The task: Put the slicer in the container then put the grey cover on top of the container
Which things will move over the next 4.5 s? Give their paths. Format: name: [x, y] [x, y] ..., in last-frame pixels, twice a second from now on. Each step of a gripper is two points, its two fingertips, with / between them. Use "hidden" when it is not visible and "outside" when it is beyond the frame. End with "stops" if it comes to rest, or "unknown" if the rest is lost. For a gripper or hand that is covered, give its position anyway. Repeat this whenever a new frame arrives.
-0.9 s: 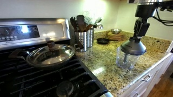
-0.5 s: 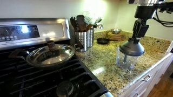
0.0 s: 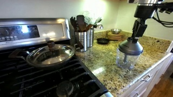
gripper: [133, 39]/[134, 42] [134, 39]/[134, 42] [134, 40]/[134, 43] [134, 40]/[133, 43] [134, 40]/[133, 43] [132, 40]/[131, 43] [131, 41]/[130, 44] [132, 40]/[131, 44] [135, 38]/[133, 43] [137, 32]/[136, 36]

